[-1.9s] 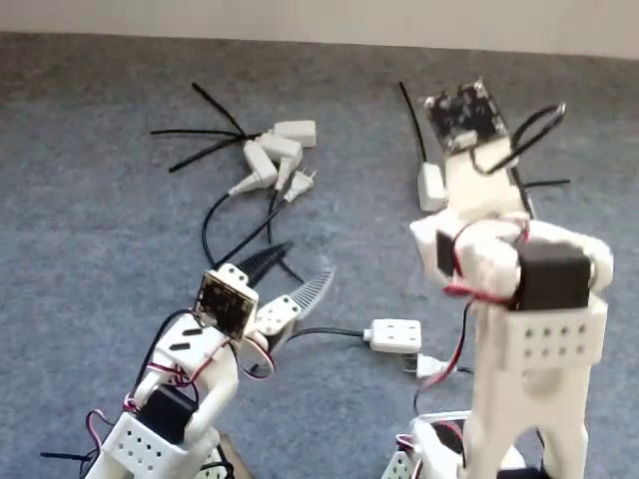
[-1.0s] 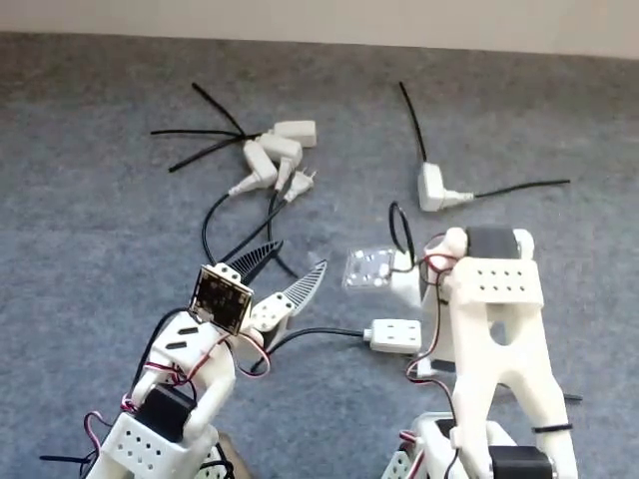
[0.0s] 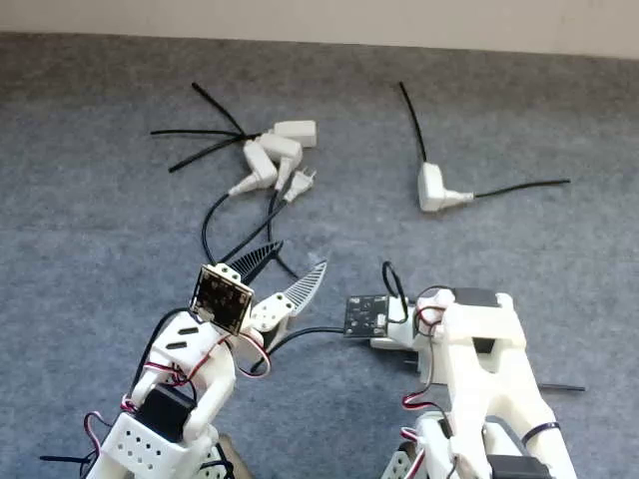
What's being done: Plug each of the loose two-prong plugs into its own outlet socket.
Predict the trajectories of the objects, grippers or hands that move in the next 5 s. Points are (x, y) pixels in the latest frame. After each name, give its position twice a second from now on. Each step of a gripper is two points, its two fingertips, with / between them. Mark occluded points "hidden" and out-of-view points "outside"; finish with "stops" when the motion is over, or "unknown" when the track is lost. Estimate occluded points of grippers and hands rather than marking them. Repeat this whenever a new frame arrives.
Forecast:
white two-prong plug with black cord: (432, 366) (436, 357) (439, 305) (441, 274) hidden (369, 247) (350, 262) (344, 282) (356, 334) (380, 316) hidden
left gripper: (283, 241)/(326, 260) (284, 241)/(327, 261) (289, 244)/(332, 264) (292, 246)/(335, 266) (295, 244)/(339, 265) (308, 242)/(350, 268) (325, 245)/(365, 282) (319, 237)/(363, 264) (316, 233)/(361, 260) (316, 235)/(360, 262) (309, 232)/(355, 257)
right gripper: (433, 380)/(435, 349) (432, 366)/(435, 347) (430, 311)/(440, 293) (410, 258)/(428, 244) (374, 233)/(400, 222) (353, 248)/(381, 234) (336, 268)/(361, 251) (329, 294)/(352, 274) (340, 343)/(360, 318) (366, 325)/(389, 304) (363, 306)/(386, 287)

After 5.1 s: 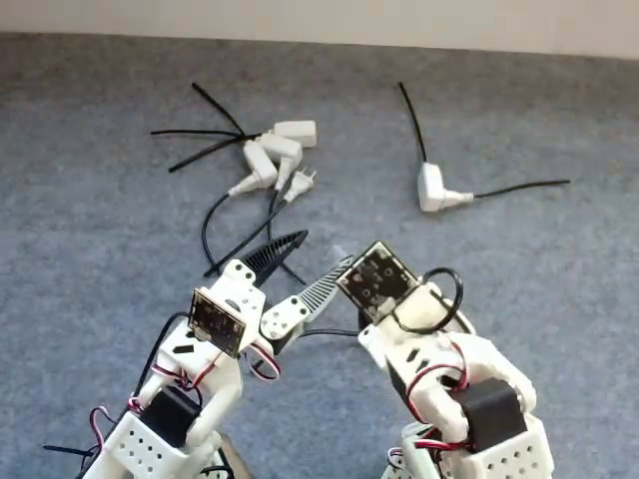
white two-prong plug with black cord: hidden hidden (318, 351) (318, 351) (318, 351) (318, 351) (318, 351) (318, 351) (308, 355) (313, 297) (271, 297)
left gripper: (308, 231)/(353, 255) (308, 231)/(354, 256) (294, 235)/(338, 253) (268, 243)/(315, 251) (274, 266)/(323, 272) (299, 314)/(346, 320) (299, 342)/(343, 345) (303, 347)/(343, 347) (301, 352)/(319, 349) (305, 294)/(323, 294) (267, 288)/(284, 299)
right gripper: (360, 303)/(383, 284) (356, 330)/(373, 314) (380, 311)/(394, 300) (403, 287)/(420, 279) (401, 284)/(418, 278) (399, 286)/(416, 280) stops

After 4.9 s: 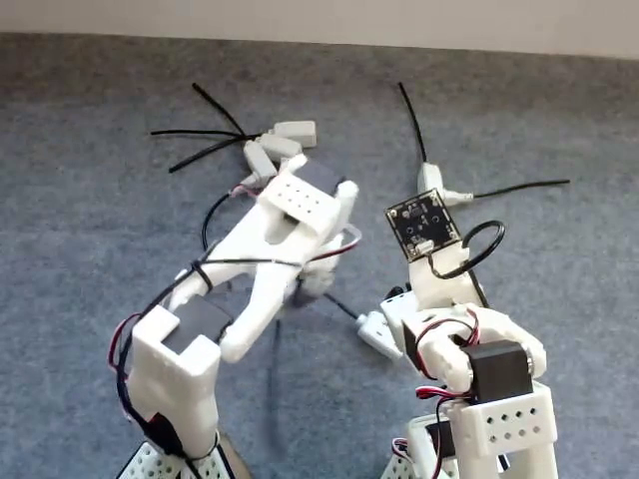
white two-prong plug with black cord: (283, 295) (226, 305) (220, 275) hidden (288, 282) hidden hidden hidden hidden hidden (275, 242)
left gripper: (278, 286)/(297, 295) (224, 296)/(234, 312) (218, 266)/(229, 283) (264, 267)/(271, 285) (283, 271)/(291, 288) (282, 264)/(291, 281) (279, 259)/(288, 276) (279, 258)/(290, 274) (284, 263)/(295, 280) (290, 268)/(300, 285) (280, 234)/(293, 249)
right gripper: (395, 287)/(412, 282) (395, 287)/(412, 282) (395, 287)/(412, 282) (403, 282)/(419, 277) (415, 275)/(432, 271) (420, 272)/(437, 269) stops

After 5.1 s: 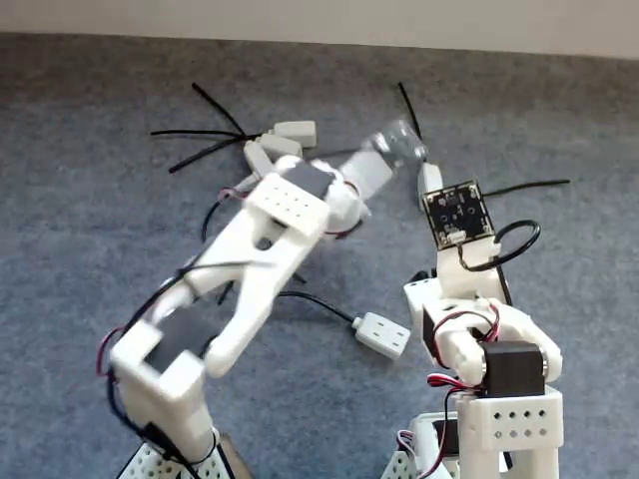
white two-prong plug with black cord: (275, 242) hidden (319, 202) (336, 222) (348, 232) (344, 238) (329, 239) (322, 238) (325, 231) (328, 224) (330, 220)
left gripper: (278, 226)/(291, 241) (301, 202)/(319, 213) (316, 189)/(337, 197) (334, 208)/(352, 221) (344, 219)/(361, 234) (339, 222)/(358, 238) (327, 224)/(348, 235) (321, 225)/(342, 233) (321, 225)/(342, 233) (322, 226)/(342, 233) (329, 237)/(347, 244)
right gripper: (420, 272)/(437, 269) (430, 259)/(447, 256) (385, 244)/(401, 240) (334, 244)/(347, 237) (320, 223)/(331, 218) (349, 201)/(359, 197) (375, 188)/(385, 184) (387, 185)/(398, 181) (380, 197)/(391, 193) (372, 209)/(384, 206) (391, 228)/(406, 226)

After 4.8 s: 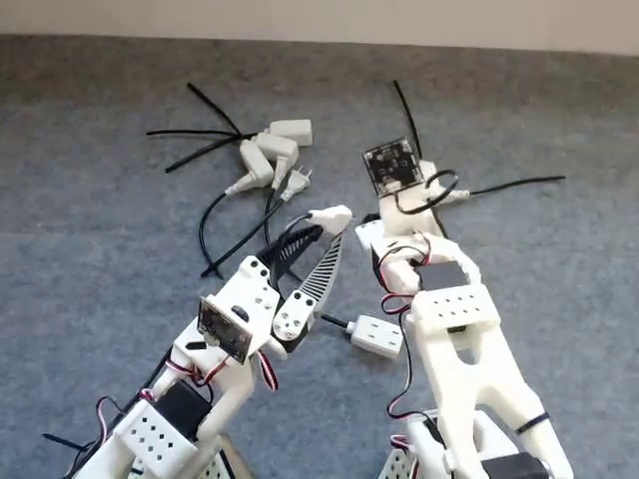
white two-prong plug with black cord: (330, 220) hidden hidden hidden hidden (332, 197) (257, 153) (254, 150) (252, 148) stops
white outlet socket with black cord: (376, 336) (376, 336) (376, 336) (376, 336) (376, 336) (376, 336) (376, 336) (373, 320) (370, 303) (367, 286) (349, 249)
left gripper: (323, 227)/(341, 233) (338, 253)/(356, 260) (353, 279)/(371, 288) (361, 297)/(379, 305) (359, 290)/(379, 296) (323, 206)/(344, 208) (255, 164)/(278, 158) (252, 162)/(274, 157) (250, 159)/(270, 156) stops
right gripper: (367, 217)/(380, 214) (427, 245)/(443, 245) (486, 273)/(506, 277) (510, 284)/(531, 289) (504, 290)/(527, 293) (454, 319)/(486, 312) (399, 344)/(426, 319) (385, 331)/(411, 307) (371, 317)/(396, 294) (358, 302)/(382, 279) (338, 262)/(364, 243)

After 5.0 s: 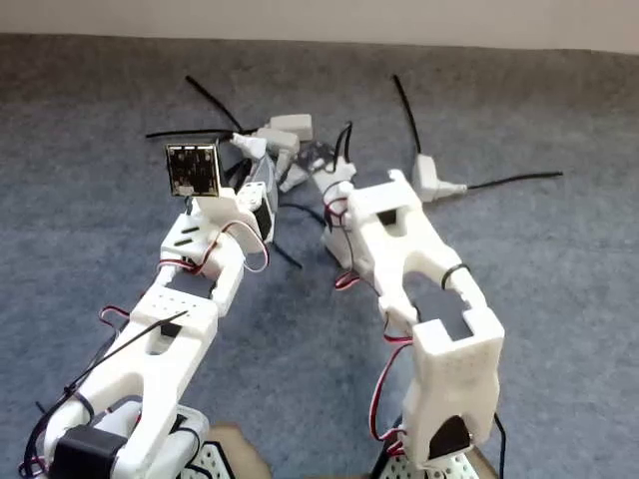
white two-prong plug with black cord: (250, 146) (250, 146) (250, 146) (256, 155) (312, 171) (369, 180) (395, 192) (375, 207) (359, 226) hidden hidden
white outlet socket with black cord: (349, 249) (345, 234) (344, 250) (351, 254) stops
left gripper: (248, 158)/(267, 155) (248, 158)/(267, 155) (248, 158)/(267, 155) (252, 166)/(271, 166) (303, 177)/(322, 182) (360, 185)/(379, 192) (385, 196)/(403, 204) (364, 212)/(382, 220) (348, 231)/(366, 238) (353, 248)/(370, 258) (355, 258)/(371, 270)
right gripper: (338, 262)/(364, 243) (333, 247)/(359, 227) (332, 263)/(359, 244) (340, 248)/(371, 225) (472, 258)/(510, 252) (482, 325)/(520, 326) (480, 368)/(518, 372) stops

